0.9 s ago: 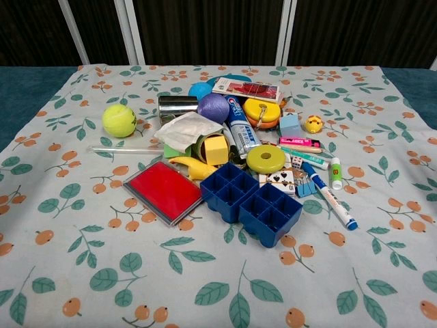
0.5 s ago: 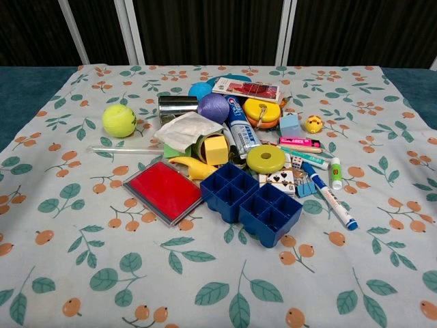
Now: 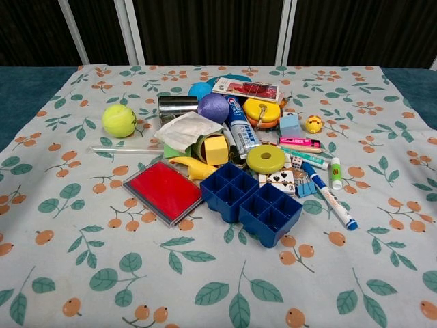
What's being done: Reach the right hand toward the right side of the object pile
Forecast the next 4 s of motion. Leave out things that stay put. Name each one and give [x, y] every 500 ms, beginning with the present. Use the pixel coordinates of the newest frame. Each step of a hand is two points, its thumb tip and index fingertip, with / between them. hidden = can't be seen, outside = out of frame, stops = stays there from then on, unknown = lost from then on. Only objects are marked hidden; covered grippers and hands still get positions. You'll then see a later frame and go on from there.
light blue cube: [290, 126] [290, 126] [290, 126] [290, 126] [290, 126] [289, 126] [288, 126] [290, 115] [294, 100]
robot hand: outside outside outside [337, 129]/[323, 84] [307, 128]/[302, 94] [295, 132]/[293, 101] [288, 127]/[288, 103] [287, 111]/[287, 93] [291, 94]/[292, 77]

